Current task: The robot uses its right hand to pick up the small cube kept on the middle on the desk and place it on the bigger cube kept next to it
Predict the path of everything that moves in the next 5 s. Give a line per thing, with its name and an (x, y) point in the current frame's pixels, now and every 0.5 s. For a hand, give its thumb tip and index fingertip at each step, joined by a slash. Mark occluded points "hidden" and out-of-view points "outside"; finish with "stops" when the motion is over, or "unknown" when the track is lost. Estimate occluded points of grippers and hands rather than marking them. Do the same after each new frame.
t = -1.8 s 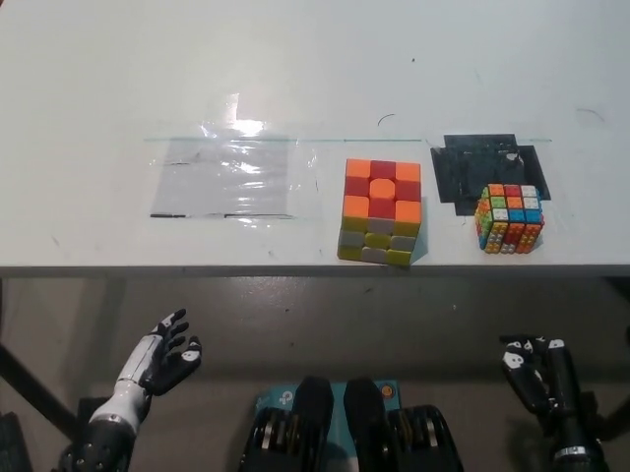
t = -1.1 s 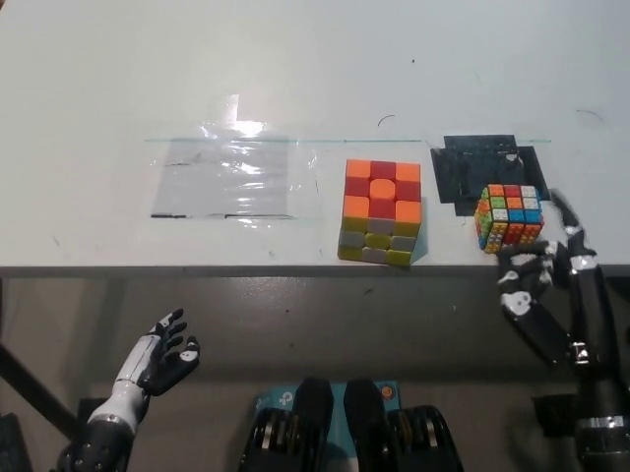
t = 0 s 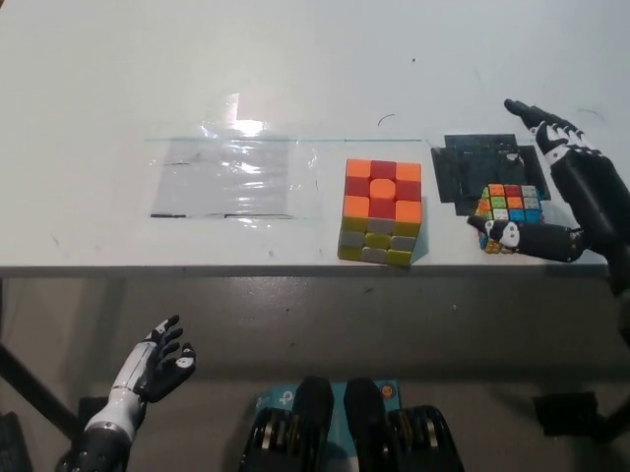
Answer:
small multicoloured puzzle cube: (509, 218) (506, 217) (504, 216) (507, 202) (509, 189) (512, 186) (519, 194) (522, 196) (522, 190) (524, 163) (510, 137)
left robot hand: (187, 344)/(178, 317) (185, 341)/(175, 314) (182, 338)/(171, 311) (179, 334)/(169, 307) (177, 329)/(166, 302) (178, 322)/(167, 295) (177, 321)/(167, 293) (177, 321)/(167, 293) stops
right robot hand: (468, 219)/(505, 102) (458, 225)/(487, 130) (451, 226)/(471, 151) (469, 217)/(485, 153) (482, 208)/(492, 148) (476, 199)/(479, 132) (473, 199)/(487, 174) (477, 197)/(491, 173) (475, 192)/(490, 167) (474, 159)/(489, 143) (454, 122)/(467, 114)

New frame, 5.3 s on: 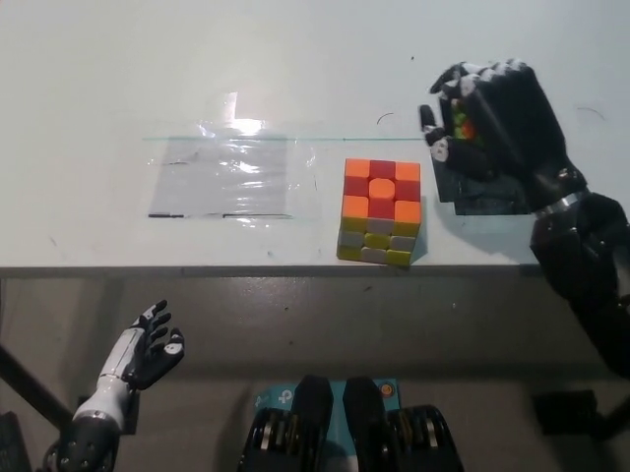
small multicoloured puzzle cube: (484, 122) (412, 140) (407, 169) (412, 176) (408, 175) stops
right robot hand: (424, 106)/(431, 90) (348, 122)/(351, 98) (349, 150)/(349, 125) (358, 156)/(358, 125) (342, 159)/(337, 120) (324, 173)/(310, 130) (338, 179)/(315, 111) (296, 174)/(281, 65) (372, 209)/(381, 118) (505, 280)/(535, 243) (501, 336)/(520, 309)

